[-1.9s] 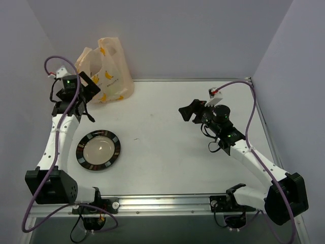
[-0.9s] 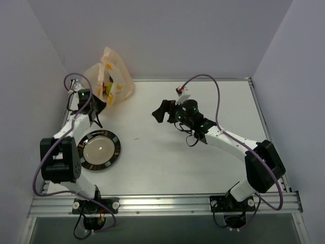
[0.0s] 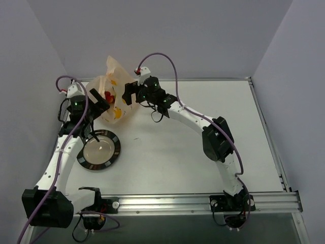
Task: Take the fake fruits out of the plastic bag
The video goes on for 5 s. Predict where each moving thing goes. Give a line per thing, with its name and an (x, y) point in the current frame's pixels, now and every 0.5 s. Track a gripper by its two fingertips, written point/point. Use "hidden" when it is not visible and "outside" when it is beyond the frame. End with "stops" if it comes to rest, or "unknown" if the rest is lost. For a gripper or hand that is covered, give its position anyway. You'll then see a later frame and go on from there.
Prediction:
translucent plastic bag with banana print: (113, 93) (112, 90) (112, 92) (111, 96) (113, 97) (115, 101) (116, 107) (115, 109) (114, 110) (115, 109) (119, 107)
red fruit bunch with green leaves: (109, 98) (106, 99) (104, 100) (104, 99) (103, 99) (106, 104) (108, 107) (107, 106) (107, 106) (108, 105) (111, 105)
green pear: hidden hidden (118, 90) (121, 97) hidden (121, 106) (120, 111) (122, 114) (122, 115) (123, 114) (124, 108)
green and orange mango: hidden hidden hidden (123, 89) (123, 89) hidden hidden hidden hidden hidden (134, 99)
left gripper: (92, 89)/(109, 107) (99, 98)/(102, 102) (98, 104)/(99, 107) (93, 99)/(95, 101) (86, 91)/(88, 94) (89, 97)/(90, 99) (92, 96)/(96, 102) (85, 86)/(97, 101) (83, 97)/(99, 115) (91, 95)/(105, 111) (98, 96)/(108, 111)
right gripper: (123, 96)/(128, 105) (117, 93)/(123, 101) (113, 86)/(118, 96) (132, 96)/(134, 101) (144, 94)/(145, 97) (144, 103)/(145, 106) (137, 122)/(138, 126) (135, 117)/(137, 125) (129, 117)/(135, 128) (123, 110)/(128, 119) (132, 96)/(134, 101)

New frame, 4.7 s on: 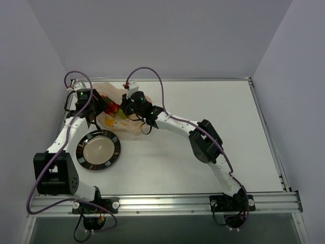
translucent plastic bag with banana print: (116, 109) (120, 107) (121, 107) (125, 106) (125, 107) (124, 107) stops
left gripper: (95, 90)/(108, 106) (99, 95)/(109, 110) (101, 88)/(112, 106) (109, 88)/(118, 106) (113, 90)/(119, 104) (112, 91)/(118, 103) (111, 97)/(115, 105) (119, 97)/(124, 106) (119, 96)/(122, 104) (118, 96)/(122, 104) (116, 96)/(120, 104)
right gripper: (121, 106)/(126, 114) (132, 96)/(134, 101) (128, 101)/(132, 110) (128, 116)/(132, 124) (134, 121)/(137, 127) (131, 120)/(134, 127) (129, 119)/(132, 126) (130, 119)/(133, 125) (130, 118)/(133, 125) (127, 118)/(131, 125) (128, 116)/(131, 123)

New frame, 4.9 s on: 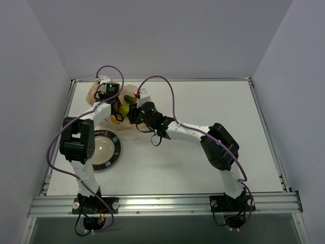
translucent plastic bag with banana print: (121, 106) (124, 101) (130, 103) (124, 96) (126, 95) (134, 99) (135, 105) (132, 108) (129, 104) (127, 104) (127, 107)
red fruit bunch with green leaves: (113, 104) (118, 102) (121, 103) (121, 92) (128, 92) (129, 97) (130, 105) (130, 109) (103, 102) (103, 133) (98, 146)
green pear: (125, 110) (129, 110) (132, 113) (131, 109) hidden hidden hidden (129, 121) stops
left gripper: (116, 97)/(120, 104) (117, 91)/(121, 99) (123, 91)/(127, 95) (118, 78)/(117, 82) (124, 79)/(123, 83) (128, 89)/(130, 93) (128, 99)/(131, 103) (131, 100)/(134, 105) (104, 99)/(104, 106) (103, 125)/(104, 131) (102, 135)/(104, 141)
right gripper: (127, 117)/(131, 124) (129, 109)/(133, 116) (127, 109)/(129, 120) (128, 111)/(133, 120) (129, 106)/(138, 116) (137, 94)/(147, 104) (130, 83)/(141, 92) (132, 86)/(135, 89) (138, 85)/(139, 88) (140, 85)/(141, 87) (142, 88)/(143, 91)

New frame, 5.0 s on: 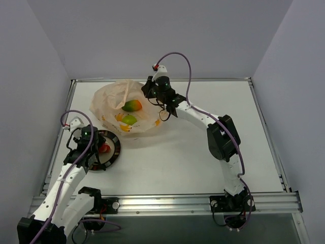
translucent plastic bag with banana print: (127, 107) (127, 110) (127, 110) (127, 111) (124, 114) (125, 115) (125, 114) (125, 113) (124, 110) stops
red fruit bunch with green leaves: (98, 146) (96, 148) (95, 148) (95, 148) (95, 148) (95, 148) (95, 148) (95, 148) (95, 148) (95, 148) (90, 147)
green pear: (129, 120) (129, 120) hidden (126, 118) hidden hidden hidden (128, 112) (131, 114) (120, 126) (111, 145)
left gripper: (102, 136)/(104, 141) (98, 126)/(98, 136) (138, 117)/(140, 124) (126, 110)/(130, 121) (131, 109)/(139, 127) (127, 107)/(135, 123) (127, 105)/(134, 116) (127, 105)/(133, 116) (123, 102)/(132, 114) (109, 116)/(120, 128) (105, 137)/(114, 149)
right gripper: (142, 88)/(143, 91) (139, 91)/(141, 94) (140, 92)/(142, 95) (146, 100)/(148, 108) (145, 121)/(148, 128) (153, 129)/(155, 132) (153, 131)/(155, 133) (153, 130)/(155, 133) (151, 121)/(152, 124) (152, 114)/(154, 117) (152, 115)/(154, 117)

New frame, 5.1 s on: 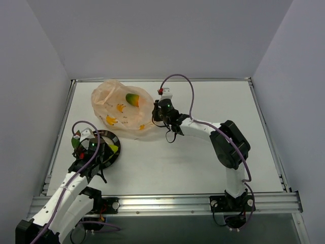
translucent plastic bag with banana print: (123, 110) (122, 109) (123, 109) (124, 107) (125, 102) (125, 101) (124, 101) (120, 103) (123, 100) (133, 94) (131, 103)
green and orange mango: (133, 100) (133, 100) (133, 100) (133, 99) (133, 99) hidden (134, 101) (133, 101) (136, 87) (144, 83) (145, 89)
left gripper: (104, 142)/(113, 153) (103, 132)/(116, 148) (106, 108)/(122, 120) (128, 93)/(138, 105) (132, 91)/(140, 101) (132, 91)/(139, 100) (131, 92)/(139, 99) (128, 90)/(137, 95) (130, 76)/(141, 80) (139, 74)/(149, 76) (139, 82)/(149, 83)
right gripper: (152, 115)/(154, 117) (151, 117)/(153, 120) (152, 118)/(154, 120) (151, 117)/(153, 119) (150, 117)/(152, 120) (150, 117)/(151, 119) (151, 114)/(153, 116) (152, 110)/(153, 112) (154, 110)/(155, 113) (156, 108)/(157, 110) (153, 109)/(156, 113)

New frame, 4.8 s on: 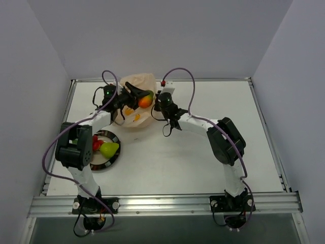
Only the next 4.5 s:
translucent plastic bag with banana print: (134, 101) (127, 108) (119, 113) (114, 111) (117, 106) (122, 101) (120, 102) (120, 99) (112, 96) (109, 95)
green and orange mango: (146, 99) (143, 69) (137, 78) (109, 136) (100, 160) (102, 160) stops
left gripper: (140, 91)/(150, 94) (138, 64)/(146, 63) (132, 72)/(142, 72) (107, 126)/(114, 131) (99, 150)/(105, 156) (98, 148)/(107, 155) (97, 142)/(109, 151) (78, 127)/(99, 131) (86, 116)/(105, 122) (90, 107)/(109, 114)
right gripper: (154, 106)/(156, 108) (151, 114)/(155, 122) (143, 105)/(151, 113) (141, 103)/(144, 107) (143, 96)/(145, 98) (144, 91)/(146, 93) (144, 92)/(146, 94) (143, 88)/(144, 90) (132, 88)/(136, 95) (149, 82)/(155, 98)

